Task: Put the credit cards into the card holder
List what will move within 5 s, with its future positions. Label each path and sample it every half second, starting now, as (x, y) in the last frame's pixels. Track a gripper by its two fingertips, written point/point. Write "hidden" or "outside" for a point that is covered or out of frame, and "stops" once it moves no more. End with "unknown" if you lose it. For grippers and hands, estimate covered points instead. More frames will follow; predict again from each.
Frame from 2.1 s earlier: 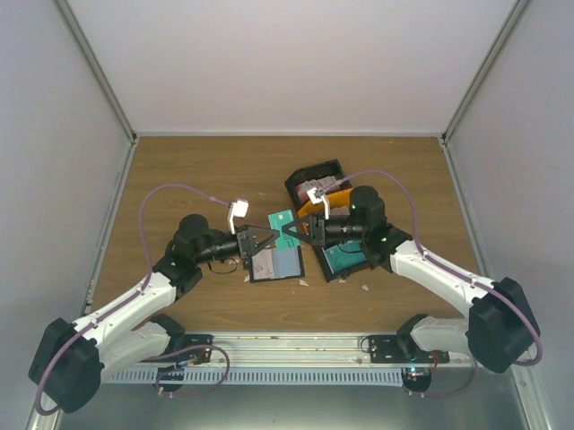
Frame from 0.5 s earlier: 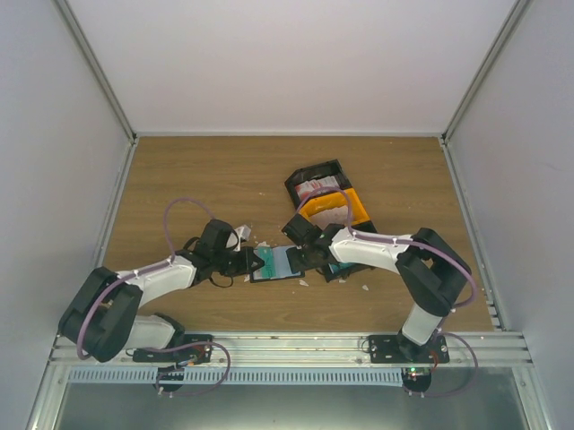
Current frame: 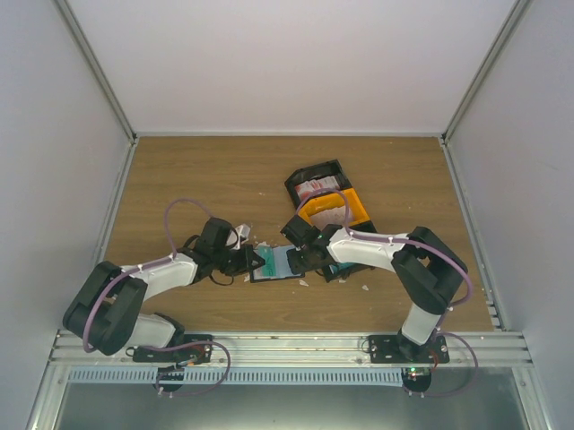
teal credit card: (265, 262) (266, 262) (268, 262) (272, 262) (277, 262) (281, 262) (284, 262) (285, 262) (287, 263) stops
robot's left gripper: (263, 262)/(264, 262) (265, 260)/(265, 259) (265, 262)/(265, 262) (268, 265)/(268, 264) (273, 262)/(274, 262) (278, 262)/(279, 262) (280, 264)/(281, 264) (281, 264)/(282, 264) (283, 265)/(284, 264) (278, 268)/(282, 267) (275, 272)/(277, 272)

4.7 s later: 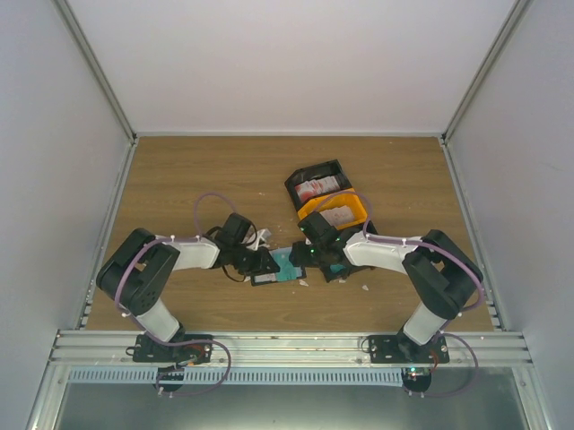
robot's left gripper: (276, 271)/(279, 270) (275, 271)/(276, 271) (276, 268)/(277, 268) (279, 267)/(280, 267) (275, 267)/(281, 266) (275, 267)/(279, 266) (279, 269)/(280, 268) (280, 268)/(280, 268) (280, 268)/(281, 268) (268, 256)/(277, 256) (243, 239)/(256, 238)
robot's right gripper: (290, 258)/(305, 259) (291, 259)/(304, 259) (291, 259)/(304, 259) (292, 259)/(305, 260) (292, 258)/(307, 258) (294, 257)/(305, 258) (294, 260)/(303, 260) (291, 262)/(298, 262) (288, 267)/(291, 267) (283, 260)/(287, 260) (263, 263)/(277, 261)

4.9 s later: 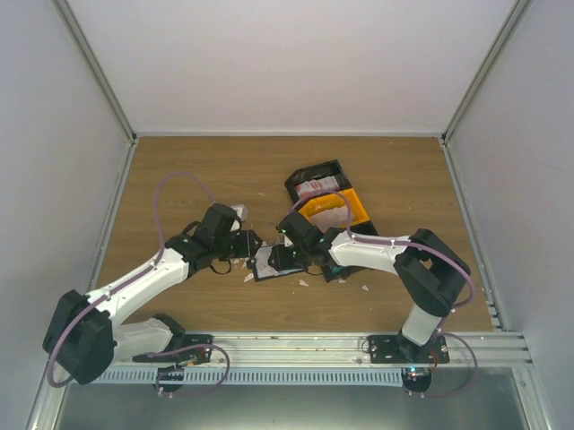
red and white credit card: (317, 188) (317, 188) (317, 188) (317, 188) (317, 188) hidden hidden hidden (323, 206) stops
black and orange three-bin card tray: (335, 220) (335, 220) (335, 220) (335, 220) (336, 222) (340, 229) (343, 237) stops
robot's left gripper: (249, 243)/(261, 242) (237, 235)/(254, 233) (251, 235)/(270, 236) (264, 224)/(285, 220) (277, 209)/(290, 203) (282, 209)/(294, 203) (283, 209)/(295, 203) (290, 219)/(300, 214) (293, 216)/(301, 213) stops
robot's right gripper: (269, 262)/(281, 261) (262, 261)/(278, 259) (309, 223)/(328, 224) (316, 183)/(336, 182) (302, 179)/(318, 176) (300, 196)/(316, 191) (308, 211)/(323, 204) (314, 196)/(330, 192) (309, 203)/(321, 200) (304, 199)/(315, 197) (308, 201)/(320, 199)

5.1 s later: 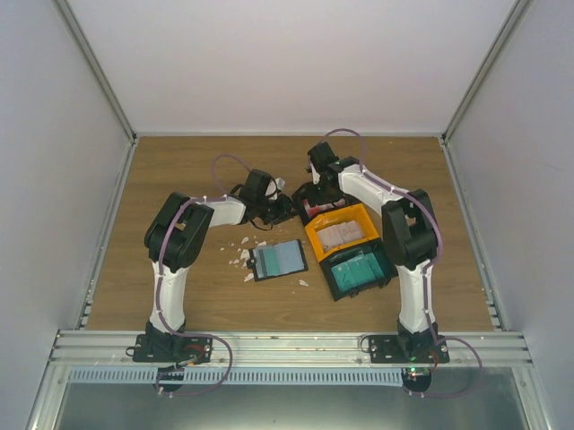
robot's right gripper: (309, 202)/(323, 199) (311, 204)/(319, 203) (300, 205)/(307, 203) (310, 204)/(325, 201) (310, 205)/(320, 203) (305, 201)/(314, 199) (299, 206)/(308, 205) (300, 206)/(312, 204) (296, 204)/(304, 203) (300, 203)/(311, 201) (295, 210)/(308, 207)

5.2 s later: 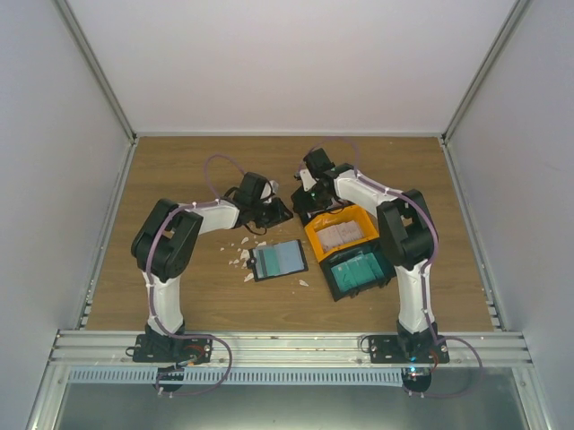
red and white credit card: (322, 206) (321, 206) (321, 206) (319, 206) (316, 201) (301, 217) (284, 238) (277, 240) (274, 241) (266, 246) (265, 256)
robot's left gripper: (287, 218)/(292, 216) (286, 215)/(291, 213) (286, 215)/(291, 213) (286, 215)/(291, 213) (279, 216)/(288, 213) (262, 234)/(279, 230) (263, 252)/(273, 250) (270, 252)/(274, 251) (272, 251)/(273, 251) (263, 254)/(263, 253) (263, 264)/(264, 264)
robot's right gripper: (295, 210)/(306, 208) (295, 209)/(305, 206) (298, 207)/(304, 205) (302, 202)/(304, 202) (317, 187)/(317, 187) (300, 225)/(300, 225) (280, 236)/(280, 236) (276, 237)/(276, 237) (274, 240)/(274, 240) (278, 248)/(290, 248) (290, 255)/(305, 255)

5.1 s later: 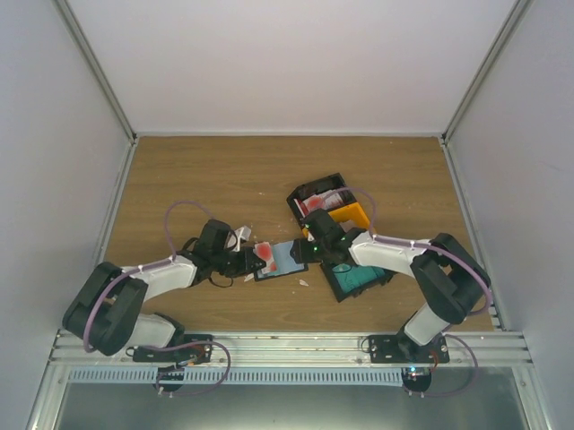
teal credit card: (270, 262) (270, 262) (271, 262) (272, 262) (272, 262) (272, 262) (272, 265) (270, 266) (269, 268) (265, 272) (265, 273)
red and white credit card: (265, 258) (269, 258) (272, 258) (274, 259) (275, 260) (278, 259) (281, 258) stops
robot's left gripper: (264, 265)/(265, 264) (268, 265)/(269, 265) (271, 264)/(272, 264) (273, 267)/(273, 266) (273, 267)/(274, 267) (274, 266)/(275, 266) (277, 266)/(279, 265) (279, 266)/(282, 264) (279, 270)/(288, 267) (268, 273)/(285, 269) (271, 274)/(286, 271)
robot's right gripper: (292, 253)/(307, 252) (292, 255)/(307, 253) (293, 254)/(305, 252) (294, 254)/(303, 252) (294, 253)/(303, 252) (294, 254)/(302, 252) (292, 253)/(300, 252) (291, 253)/(300, 252) (286, 256)/(300, 255) (284, 259)/(297, 258) (283, 260)/(296, 259)

